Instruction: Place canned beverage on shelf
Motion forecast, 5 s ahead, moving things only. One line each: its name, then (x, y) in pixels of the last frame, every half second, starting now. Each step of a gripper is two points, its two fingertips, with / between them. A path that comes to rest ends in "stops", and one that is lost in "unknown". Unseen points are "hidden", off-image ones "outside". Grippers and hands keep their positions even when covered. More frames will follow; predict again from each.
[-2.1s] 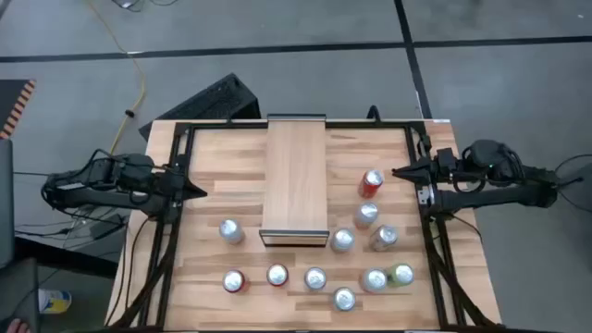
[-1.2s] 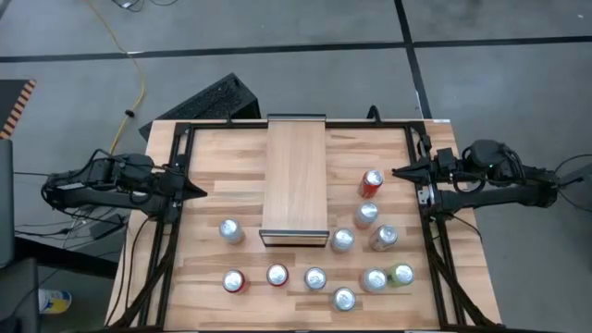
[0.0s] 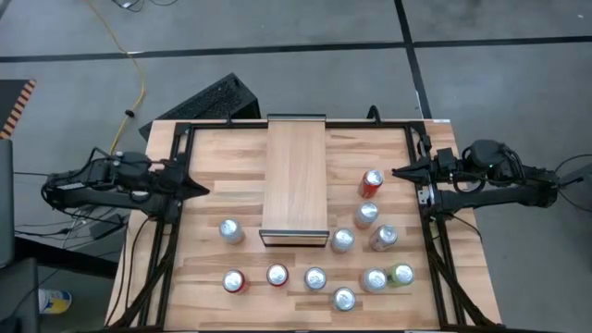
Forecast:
robot's left gripper: (211, 190)/(211, 190) (229, 192)/(229, 192) (242, 180)/(242, 180) (247, 177)/(247, 177) (249, 180)/(249, 180) (248, 178)/(248, 178) (248, 175)/(248, 175) (248, 167)/(248, 167) (235, 155)/(233, 160) (231, 142)/(229, 152) (234, 143)/(232, 157)
robot's right gripper: (391, 173)/(391, 173) (391, 173)/(391, 173) (391, 173)/(391, 173) (390, 175)/(390, 175) (384, 165)/(384, 165) (376, 161)/(376, 161) (375, 160)/(375, 160) (374, 163)/(374, 161) (371, 166)/(373, 150) (376, 167)/(385, 154) (371, 177)/(380, 163)

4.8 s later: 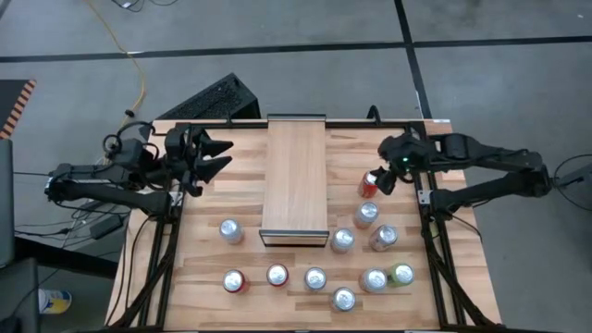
robot's right gripper: (369, 172)/(378, 158) (369, 183)/(378, 169) (366, 206)/(371, 190) (368, 182)/(379, 171) (368, 180)/(385, 165) (371, 194)/(387, 179) (386, 230)/(392, 207) (382, 237)/(387, 213) (372, 184)/(389, 167) (367, 177)/(383, 161) (369, 184)/(385, 168)

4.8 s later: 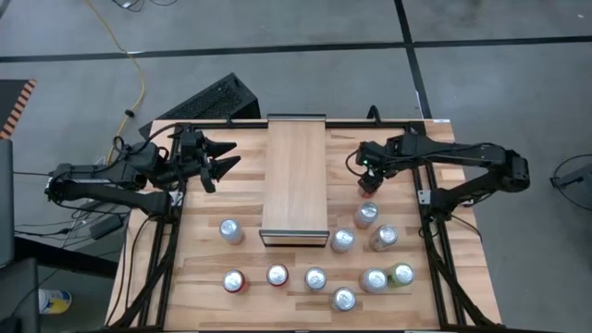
red soda can: (371, 183) (370, 181) (368, 180) (365, 172) (350, 142) (325, 127) (315, 137) stops
robot's right gripper: (367, 180)/(383, 164) (368, 187)/(382, 172) (368, 188)/(378, 175) (364, 175)/(374, 165) (349, 141)/(360, 130) (323, 130)/(333, 118) (315, 141)/(322, 128) (310, 145)/(318, 124) (316, 129)/(327, 109) (321, 139)/(332, 118) (322, 143)/(333, 124)

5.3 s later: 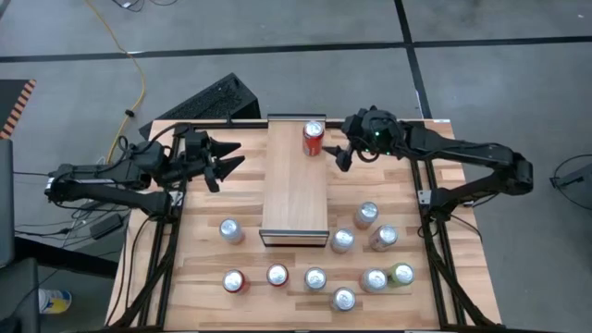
red soda can: (313, 138) (313, 138) (313, 138) (313, 138) (311, 138) (302, 134) (282, 122) stops
robot's right gripper: (323, 146)/(333, 127) (323, 146)/(332, 126) (320, 147)/(329, 127) (309, 147)/(317, 129) (308, 143)/(314, 130) (298, 138)/(305, 125) (279, 127)/(287, 114) stops

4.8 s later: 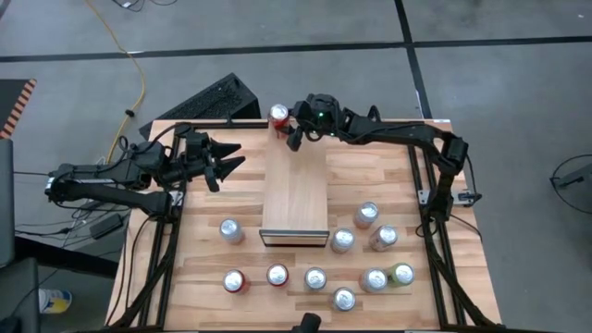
robot's left gripper: (241, 145)/(244, 155) (241, 145)/(244, 155) (241, 145)/(244, 155) (241, 145)/(244, 155) (241, 145)/(244, 155) (242, 148)/(245, 159) (246, 173)/(245, 186) (248, 216)/(246, 231) (228, 253)/(228, 271) (215, 275)/(217, 295) (214, 277)/(219, 295)
robot's right gripper: (277, 125)/(283, 113) (277, 123)/(283, 110) (276, 126)/(282, 113) (275, 128)/(283, 112) (273, 126)/(282, 107) (291, 126)/(296, 106) (345, 164)/(348, 143) (358, 195)/(362, 173) (343, 223)/(342, 198) (320, 233)/(322, 209) (316, 237)/(318, 213)

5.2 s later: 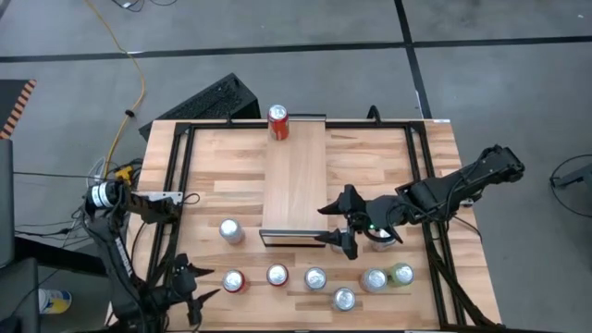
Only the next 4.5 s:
red soda can: (235, 281) (235, 281) (244, 277) (249, 274) (250, 273) (254, 272) (259, 274) (264, 276) stops
robot's left gripper: (215, 271)/(220, 288) (225, 277)/(229, 293) (239, 273)/(241, 289) (243, 271)/(245, 288) (240, 266)/(243, 283) (246, 269)/(247, 282) (249, 269)/(248, 287) (254, 272)/(252, 292) stops
robot's right gripper: (316, 237)/(318, 214) (315, 236)/(318, 213) (316, 238)/(318, 215) (314, 233)/(317, 210) (314, 233)/(317, 210) (314, 233)/(316, 210) (312, 228)/(315, 205) (310, 222)/(314, 200) (309, 225)/(313, 203) (296, 247)/(300, 224)

